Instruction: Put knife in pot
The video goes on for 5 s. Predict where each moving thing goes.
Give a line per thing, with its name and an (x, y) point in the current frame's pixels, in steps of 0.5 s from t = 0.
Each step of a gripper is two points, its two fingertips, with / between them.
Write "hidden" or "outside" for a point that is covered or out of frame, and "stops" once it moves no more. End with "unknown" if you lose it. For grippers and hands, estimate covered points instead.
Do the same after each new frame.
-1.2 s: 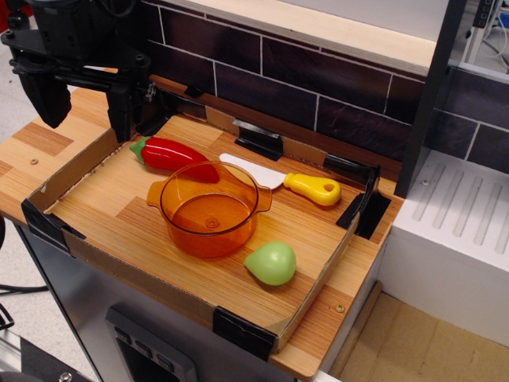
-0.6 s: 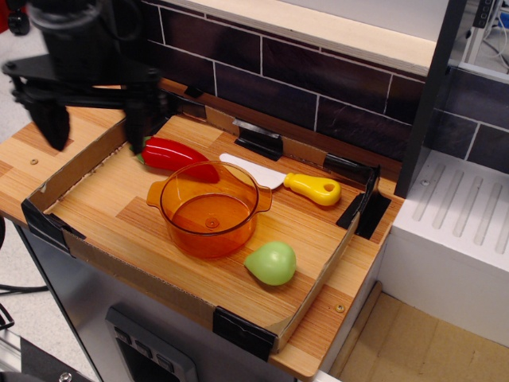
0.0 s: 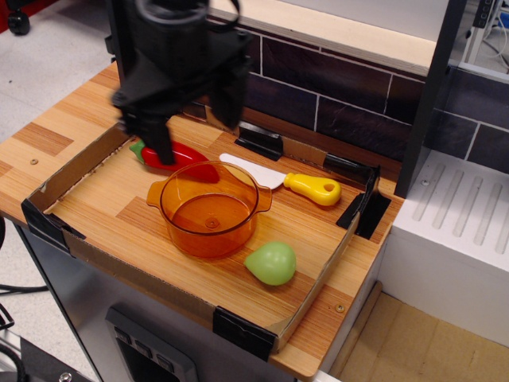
toy knife with yellow handle and white blade: (282, 180) (282, 180) (283, 180) (283, 179) (281, 172) (275, 155) (269, 137) (247, 128) (186, 151) (175, 175) (204, 196)
black robot gripper: (168, 163)/(231, 128) (242, 176)/(282, 132) (269, 195)/(302, 154) (296, 215)/(323, 176) (311, 220)/(335, 184) (307, 201)/(332, 169) (302, 183)/(330, 155) (282, 174)/(312, 148) (217, 198)/(249, 173) (191, 218)/(228, 192) (188, 220)/(240, 182)

